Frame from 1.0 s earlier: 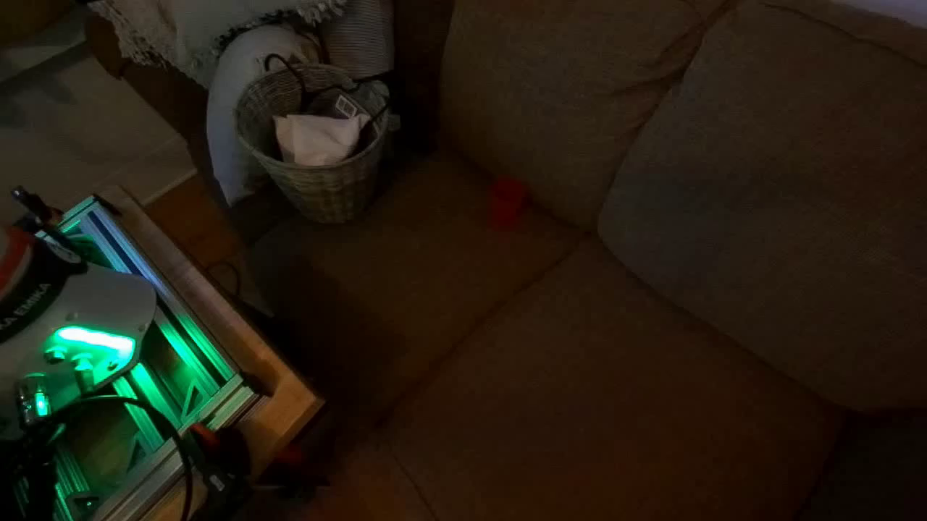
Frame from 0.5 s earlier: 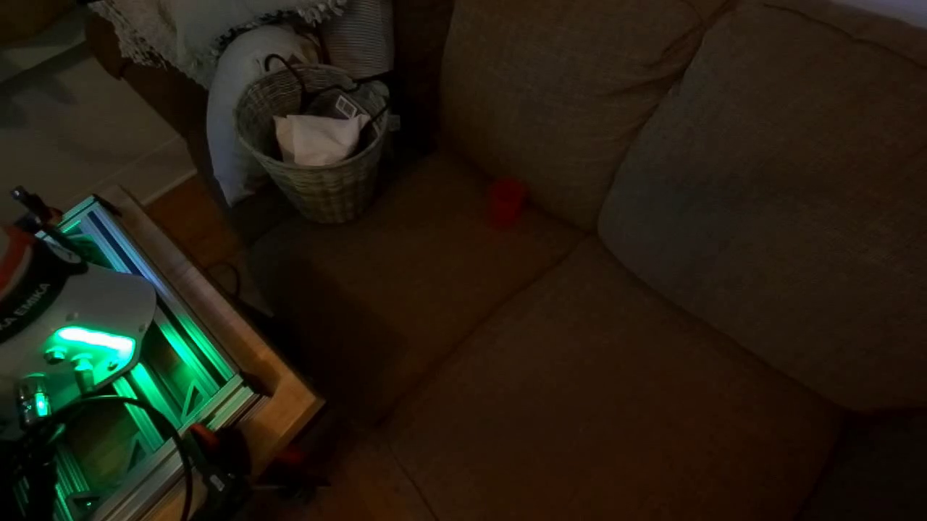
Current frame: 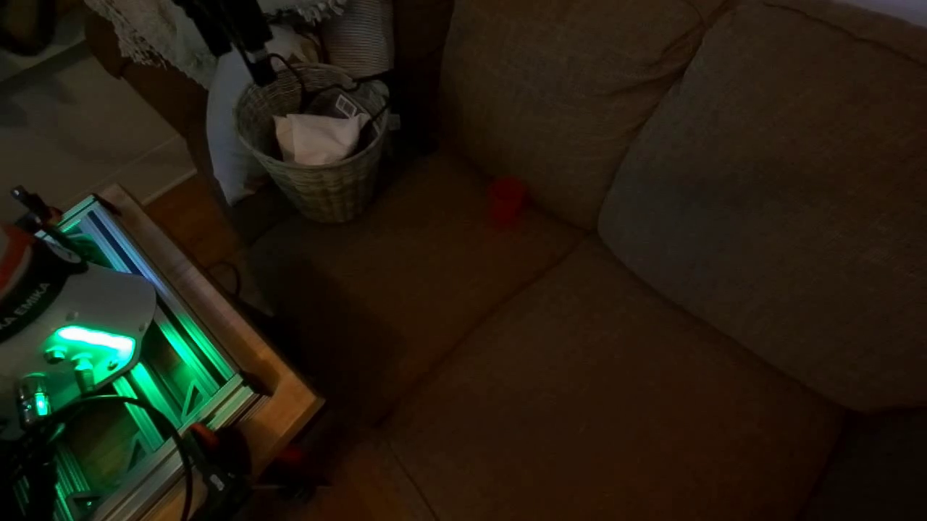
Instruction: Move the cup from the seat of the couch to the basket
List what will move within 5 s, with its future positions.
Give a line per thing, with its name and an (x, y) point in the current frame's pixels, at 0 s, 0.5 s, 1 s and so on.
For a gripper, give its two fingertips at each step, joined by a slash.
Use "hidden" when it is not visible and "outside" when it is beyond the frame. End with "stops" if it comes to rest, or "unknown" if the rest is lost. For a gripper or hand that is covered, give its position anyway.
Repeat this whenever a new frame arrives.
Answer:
gripper: (267, 81)/(226, 54) (395, 126)/(360, 119) (427, 138)/(394, 130) (423, 135)/(381, 127) (493, 174)/(451, 176) (491, 209)/(454, 210) (493, 196)/(457, 195) (490, 189)/(454, 187) (487, 189)/(451, 187) (503, 182)/(466, 181) (497, 179)/(459, 176)

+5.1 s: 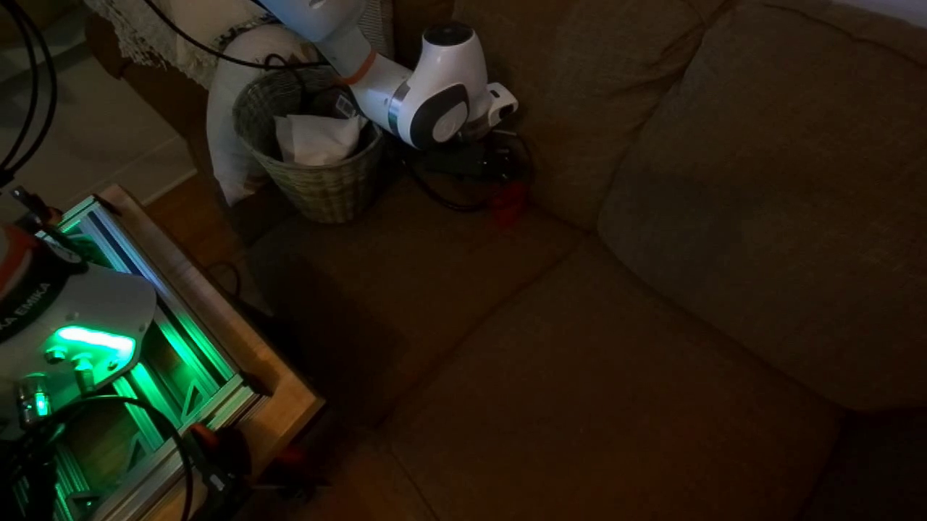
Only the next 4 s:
red plastic cup: (508, 201) (507, 202) (504, 209) (508, 205) (520, 174) (486, 84) (407, 65) (353, 101) (323, 129)
gripper: (502, 183)/(464, 180) (502, 197)/(467, 193) (497, 209)/(481, 206) (495, 205)/(494, 205) (505, 174)/(503, 174) (477, 83)/(475, 83) (413, 69)/(411, 70) (324, 103)/(322, 103) (291, 82)/(267, 87)

